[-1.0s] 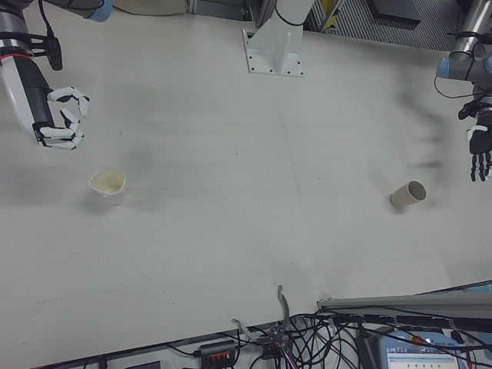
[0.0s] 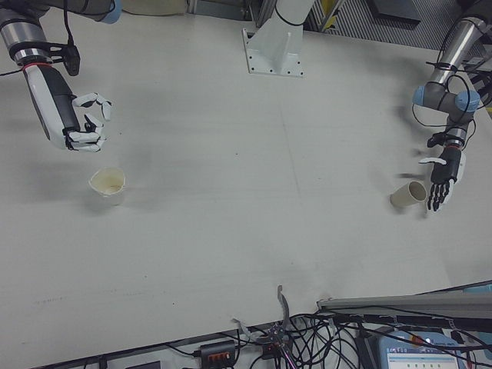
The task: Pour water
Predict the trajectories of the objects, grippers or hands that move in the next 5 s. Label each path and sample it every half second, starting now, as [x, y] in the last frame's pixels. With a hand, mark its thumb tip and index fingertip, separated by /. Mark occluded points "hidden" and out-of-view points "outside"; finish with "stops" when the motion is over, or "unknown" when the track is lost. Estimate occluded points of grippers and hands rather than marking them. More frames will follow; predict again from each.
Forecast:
tall beige cup: [408, 194] [408, 194] [408, 194] [408, 195] [407, 195] [407, 195] [409, 190] [411, 184] [413, 178] [415, 172] [417, 169]
left robot hand: [108, 119]/[86, 115] [106, 120]/[85, 116] [105, 120]/[84, 117] [105, 121]/[84, 117] [105, 121]/[84, 117] [105, 121]/[84, 118] outside outside outside [58, 139]/[33, 207] [72, 147]/[54, 210]
right robot hand: [420, 161]/[429, 209] [412, 167]/[422, 212] [405, 173]/[415, 216] [401, 178]/[411, 216] [398, 181]/[409, 215] [395, 185]/[406, 215] [397, 180]/[409, 205] [400, 174]/[413, 194] [403, 167]/[416, 183] [407, 161]/[420, 177] [410, 157]/[423, 173]

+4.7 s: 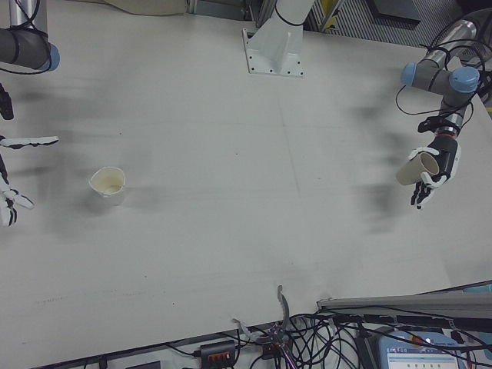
crumpled white paper cup: [108, 186] [109, 186] [109, 187] [127, 180] [151, 172] [256, 149] [360, 126] [362, 120] [329, 120] [236, 140] [65, 185]
tall beige cup: [417, 169] [418, 168] [419, 168] [420, 164] [418, 160] [379, 156] [339, 152] [337, 152] [348, 154] [373, 158] [417, 165]
left robot hand: [58, 139]/[33, 207] [86, 155]/[74, 213] [114, 170]/[114, 220] [133, 165]/[136, 205] [156, 158]/[162, 188] [261, 138]/[272, 165] [367, 117]/[382, 141] [367, 112]/[382, 135] [332, 112]/[345, 135] [245, 135]/[248, 152] [91, 188]/[69, 190]
right robot hand: [409, 158]/[422, 174] [410, 157]/[423, 173] [411, 157]/[424, 172] [412, 154]/[425, 169] [410, 150]/[423, 165] [372, 146]/[379, 161] [333, 141]/[335, 157] [330, 140]/[333, 157] [339, 140]/[345, 158] [363, 145]/[372, 162] [408, 155]/[420, 170]

